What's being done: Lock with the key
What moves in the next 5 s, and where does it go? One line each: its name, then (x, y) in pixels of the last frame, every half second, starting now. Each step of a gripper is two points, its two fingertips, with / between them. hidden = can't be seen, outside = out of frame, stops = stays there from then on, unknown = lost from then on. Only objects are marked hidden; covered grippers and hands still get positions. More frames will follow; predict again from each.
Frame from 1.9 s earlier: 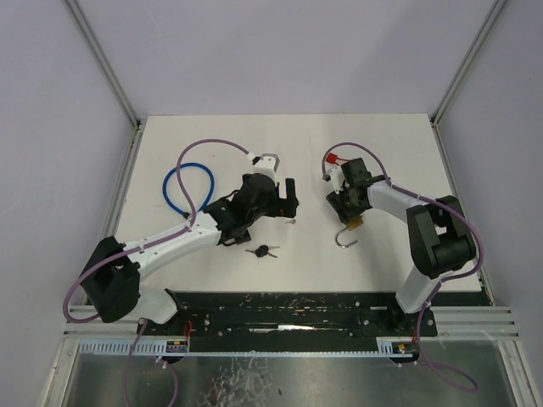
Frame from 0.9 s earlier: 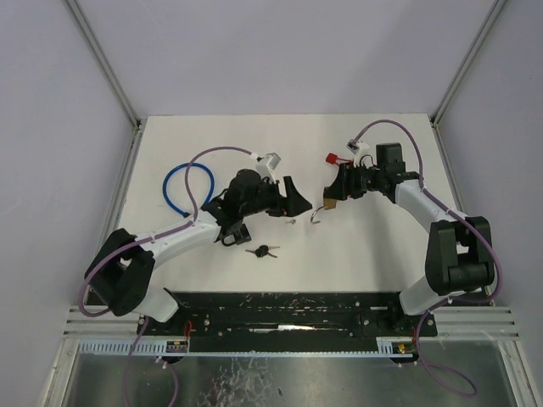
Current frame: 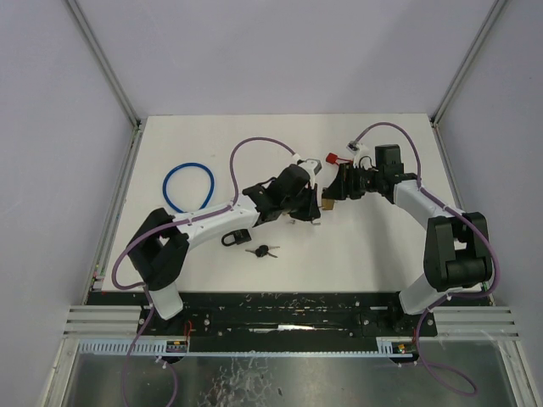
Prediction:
large brass padlock: (323, 209) (316, 219) (323, 218) (325, 215) (322, 215) (320, 221) (315, 227) (307, 236) (297, 243) (291, 248) (292, 248)
silver padlock keys: hidden (325, 219) hidden hidden hidden (339, 234) (332, 238) (323, 245) hidden hidden hidden
robot's left gripper: (317, 213)/(318, 214) (308, 216)/(309, 217) (318, 217)/(318, 217) (319, 212)/(319, 213) (318, 212)/(319, 212) (316, 216)/(316, 216) (312, 223)/(312, 224) (304, 229)/(304, 230) (288, 243)/(289, 243) (291, 244)/(291, 245) (294, 245)/(295, 245)
robot's right gripper: (323, 195)/(332, 194) (333, 202)/(341, 187) (336, 218)/(330, 191) (326, 224)/(324, 209) (326, 221)/(325, 216) (325, 227)/(324, 222) (319, 237)/(318, 232) (310, 241)/(309, 237) (291, 256)/(290, 251) stops

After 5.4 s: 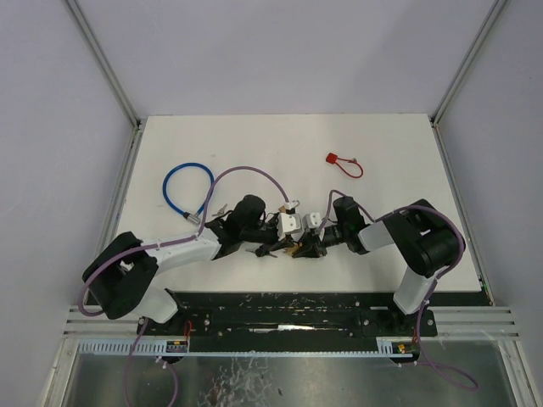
robot's left gripper: (296, 246)/(296, 247) (297, 247)/(298, 247) (300, 247)/(300, 248) (307, 248)/(307, 248) (306, 246)/(307, 246) (294, 246)/(297, 256) (282, 241)/(286, 251) (283, 245)/(286, 250) (285, 246)/(285, 247) stops

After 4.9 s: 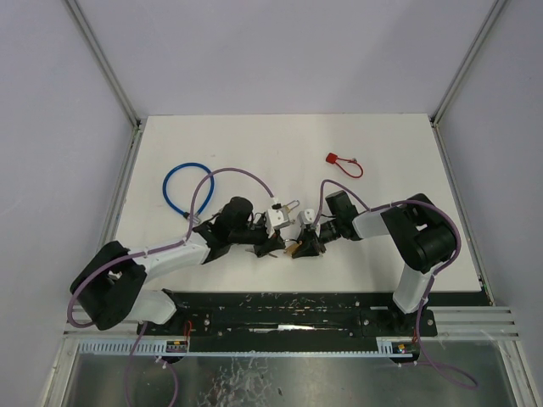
large brass padlock: (292, 248) (294, 248) (298, 245) (302, 237) (305, 231) (306, 230) stops
silver padlock keys: hidden hidden hidden hidden (326, 246) (323, 245) (320, 244) (317, 244) (314, 243) (311, 242) (308, 241)
robot's left gripper: (287, 247)/(287, 248) (291, 251)/(291, 252) (297, 251)/(297, 252) (289, 246)/(296, 258) (268, 215)/(284, 226) (289, 201)/(299, 210) (311, 206)/(313, 210) (300, 201)/(304, 206) (302, 210)/(307, 214) (305, 210)/(309, 213) (307, 215)/(308, 215)
robot's right gripper: (292, 256)/(291, 251) (293, 257)/(291, 252) (293, 257)/(291, 253) (294, 255)/(292, 251) (307, 235)/(305, 231) (308, 222)/(306, 219) (308, 220)/(306, 216) (308, 219)/(306, 216) (308, 220)/(306, 216) (306, 222)/(305, 219) (308, 225)/(304, 218)

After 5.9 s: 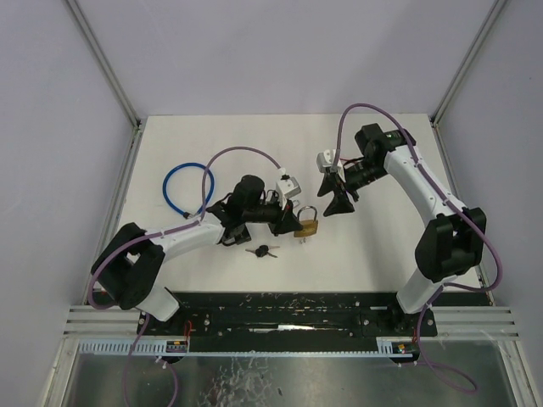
large brass padlock: (306, 224) (311, 229) (315, 235) (319, 241) (320, 238) (315, 220) (310, 208) (307, 206) (307, 215) (309, 225) (310, 232)
silver padlock keys: (302, 240) (306, 247) (309, 253) (313, 260) (314, 258) (313, 242) (307, 230) (293, 224) (286, 234) (287, 241) (289, 245)
robot's left gripper: (303, 226)/(303, 227) (303, 232)/(303, 233) (302, 232)/(303, 233) (288, 221)/(300, 243) (295, 219)/(307, 242) (305, 209)/(316, 232) (315, 210)/(315, 212) (305, 216)/(306, 217) (306, 226)/(306, 228) (307, 233)/(307, 234) (307, 231)/(307, 233)
robot's right gripper: (324, 215)/(318, 197) (311, 221)/(308, 214) (309, 223)/(308, 220) (315, 228)/(315, 228) (315, 222)/(315, 222) (308, 201)/(308, 201) (312, 191)/(312, 191) (345, 172)/(347, 151) (334, 212)/(324, 185) (328, 218)/(320, 203) (325, 218)/(325, 218)

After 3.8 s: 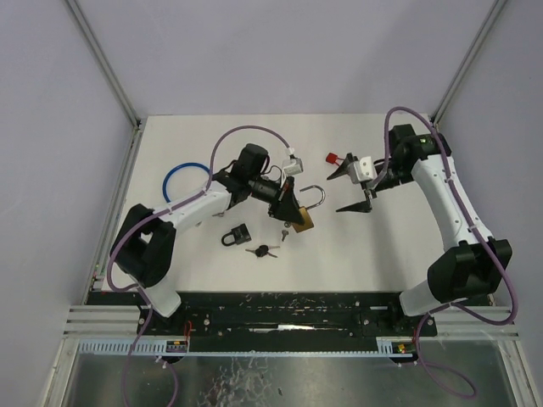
large brass padlock: (306, 212) (308, 221) (310, 230) (311, 236) (311, 240) stops
silver padlock keys: (285, 231) (287, 239) (289, 244) (290, 245) hidden hidden hidden hidden hidden hidden (298, 253)
robot's left gripper: (305, 220)/(305, 221) (308, 232)/(307, 234) (308, 229)/(308, 231) (308, 243)/(308, 245) stops
robot's right gripper: (337, 210)/(329, 180) (329, 220)/(318, 201) (325, 213)/(325, 212) (325, 234)/(325, 234) (319, 236)/(319, 236) (318, 239)/(318, 237) (321, 241)/(319, 236) (326, 240)/(325, 237) (324, 234)/(323, 233) stops

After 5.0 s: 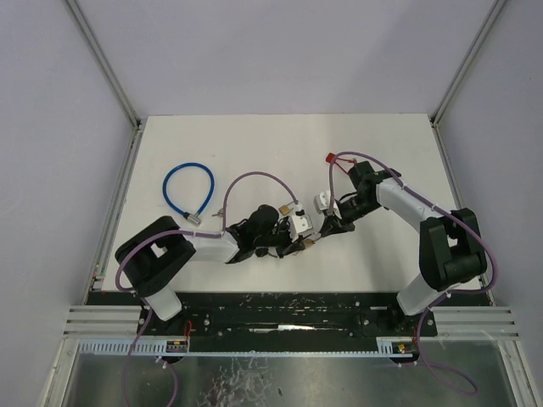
large brass padlock: (310, 241) (306, 241) (303, 241) (300, 241) (298, 242) (298, 242) (298, 242) (300, 241) stops
silver padlock keys: (298, 253) (293, 253) (289, 254) stops
robot's right gripper: (321, 236)/(320, 235) (315, 237)/(315, 236) (309, 237)/(309, 236) (303, 238)/(303, 237) (297, 242)/(297, 241) (295, 241)/(295, 240) (297, 240)/(297, 239) (308, 248)/(303, 225) (314, 236)/(311, 222) (313, 233)/(313, 233) (310, 230)/(310, 228)

